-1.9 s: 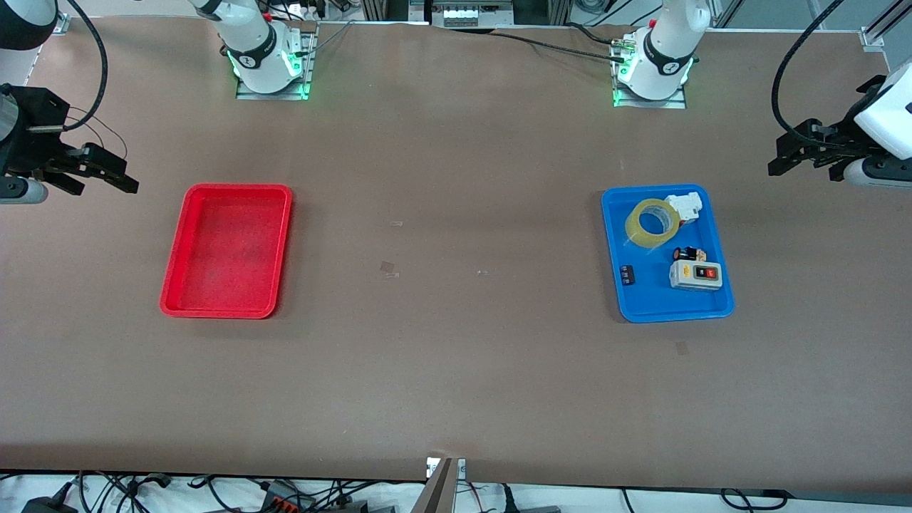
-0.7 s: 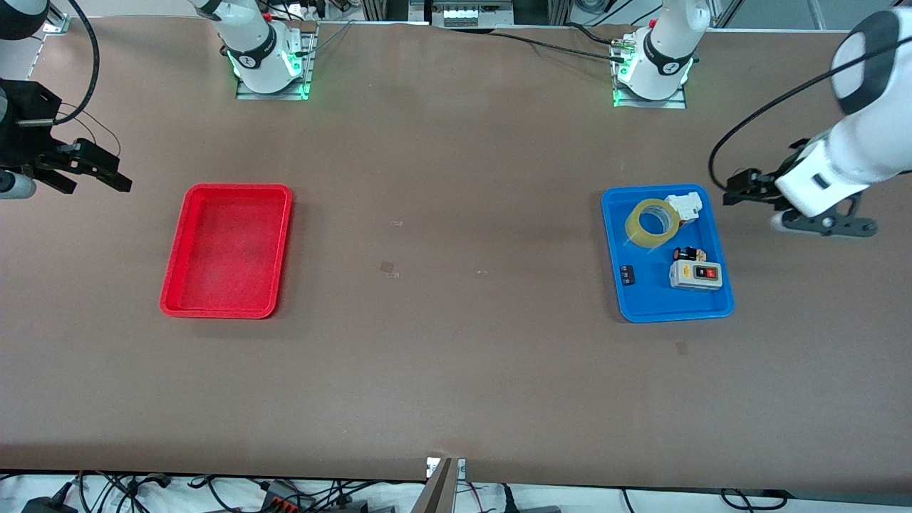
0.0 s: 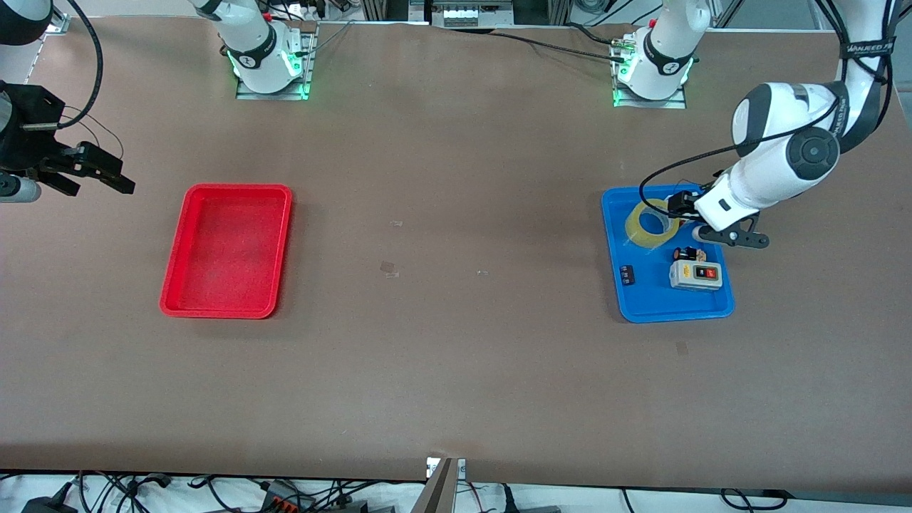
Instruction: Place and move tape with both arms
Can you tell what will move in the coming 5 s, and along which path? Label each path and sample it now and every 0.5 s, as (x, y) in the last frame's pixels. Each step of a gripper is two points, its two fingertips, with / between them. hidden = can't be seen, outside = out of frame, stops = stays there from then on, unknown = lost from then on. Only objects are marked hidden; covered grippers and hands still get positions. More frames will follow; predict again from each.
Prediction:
yellow tape roll: (651, 224) (651, 224) (651, 224) (651, 220) (586, 228) (462, 230) (426, 228) stops
left gripper: (133, 192)/(134, 184) (133, 192)/(134, 184) (133, 192)/(134, 184) (133, 192)/(134, 184) (132, 193)/(133, 184) (128, 194)/(130, 185) (127, 194)/(130, 185) (131, 198)/(134, 190) (213, 213)/(215, 202) (321, 230)/(322, 217) (414, 234)/(414, 221)
right gripper: (665, 212)/(665, 201) (650, 221)/(650, 209) (650, 222)/(650, 212) (664, 220)/(664, 212) (597, 228)/(597, 220) (464, 230)/(464, 222) (432, 238)/(432, 229) (507, 255)/(504, 245) (620, 229)/(618, 219) (740, 188)/(738, 178) (801, 179)/(799, 169)

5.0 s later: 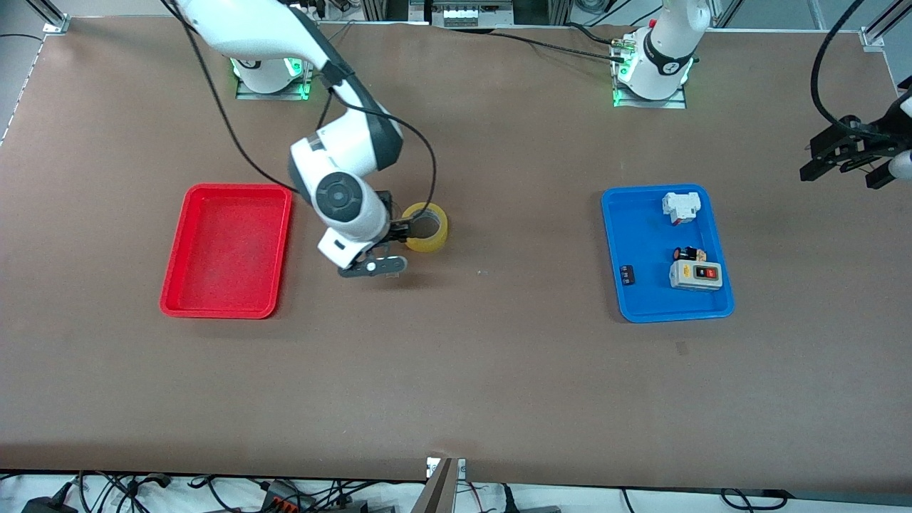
yellow tape roll: (423, 227) (423, 227) (421, 228) (393, 243) (281, 255) (230, 252) stops
left gripper: (415, 234)/(415, 221) (428, 235)/(428, 221) (431, 234)/(431, 222) (398, 242)/(398, 231) (275, 255)/(275, 246) (219, 255)/(219, 246) (227, 248)/(227, 239) (204, 246)/(204, 237) (162, 239)/(162, 230) (122, 240)/(124, 231) (122, 242)/(124, 234)
right gripper: (801, 180)/(799, 170) (789, 153)/(787, 143) (790, 156)/(788, 146) (786, 158)/(785, 148) (782, 158)/(781, 148) (778, 157)/(777, 148) (780, 157)/(778, 148) (780, 159)/(779, 149) (787, 170)/(786, 161) (796, 188)/(795, 178) (793, 189)/(792, 179)

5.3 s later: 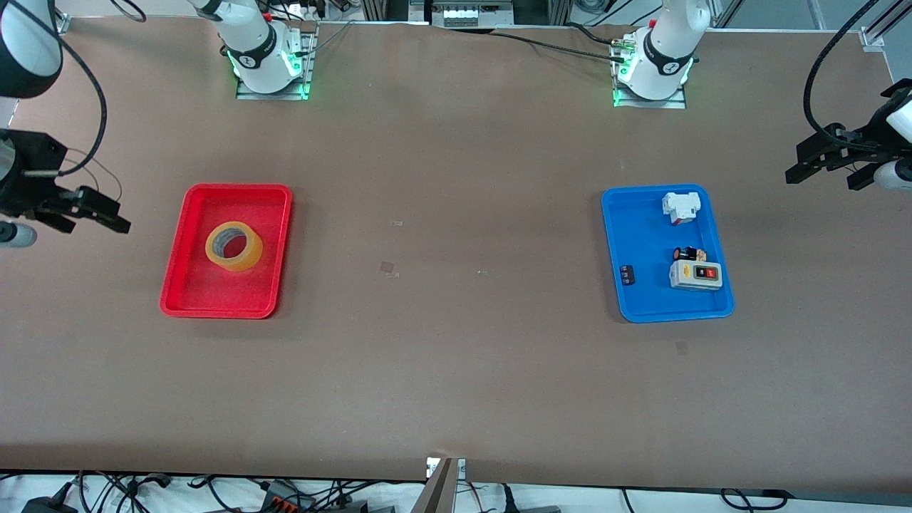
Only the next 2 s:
left gripper: (128, 232)/(131, 224) (129, 209)/(132, 200) (132, 206)/(135, 197) (131, 201)/(134, 193) (131, 196)/(134, 188)

